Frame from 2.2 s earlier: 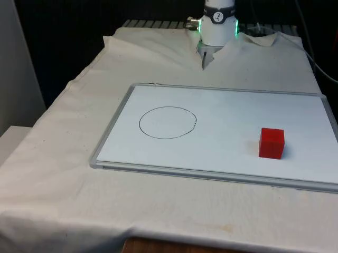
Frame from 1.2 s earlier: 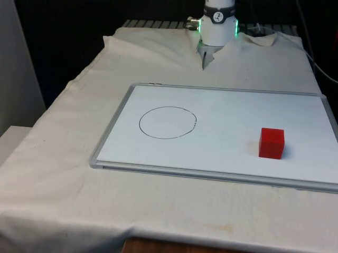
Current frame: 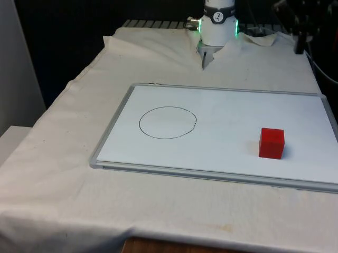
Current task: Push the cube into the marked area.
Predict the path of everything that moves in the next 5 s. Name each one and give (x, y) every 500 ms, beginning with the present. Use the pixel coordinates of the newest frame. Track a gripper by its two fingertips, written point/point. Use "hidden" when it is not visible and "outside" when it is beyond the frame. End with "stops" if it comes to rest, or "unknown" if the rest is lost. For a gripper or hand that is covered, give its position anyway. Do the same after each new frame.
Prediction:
red cube: (271, 143) (271, 143) (271, 143) (271, 143) (271, 143) (265, 142) (258, 141) (243, 139) (224, 136) (212, 135) (200, 133)
black robot gripper: (297, 53)/(301, 53) (318, 79)/(322, 80) (318, 102)/(322, 102) (318, 125)/(322, 125) (318, 148)/(322, 148) (296, 147)/(300, 148) (275, 147)/(278, 148) (256, 145)/(259, 146) (236, 142)/(239, 143) (224, 142)/(227, 143) (209, 139)/(212, 140)

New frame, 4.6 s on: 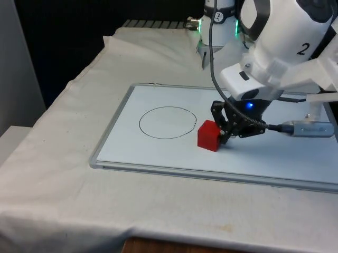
red cube: (210, 135) (197, 133) (190, 128) (183, 122) (179, 117) stops
black robot gripper: (221, 142)/(224, 143) (206, 138)/(209, 140) (194, 132)/(197, 134) (188, 130)/(191, 132) (186, 124)/(188, 127) (191, 115)/(193, 117) (203, 112)/(205, 114) (211, 106)/(213, 109) (217, 103)/(220, 106) (223, 100)/(226, 103) (227, 99)/(229, 102)

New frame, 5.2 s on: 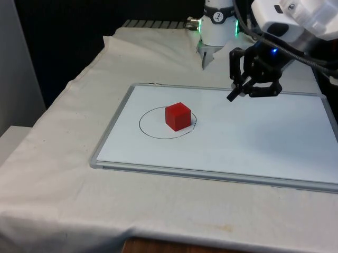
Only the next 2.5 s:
black robot gripper: (228, 99)/(231, 101) (232, 97)/(234, 100) (241, 102)/(244, 104) (247, 108)/(250, 111) (250, 114)/(254, 116) (254, 118)/(258, 120)

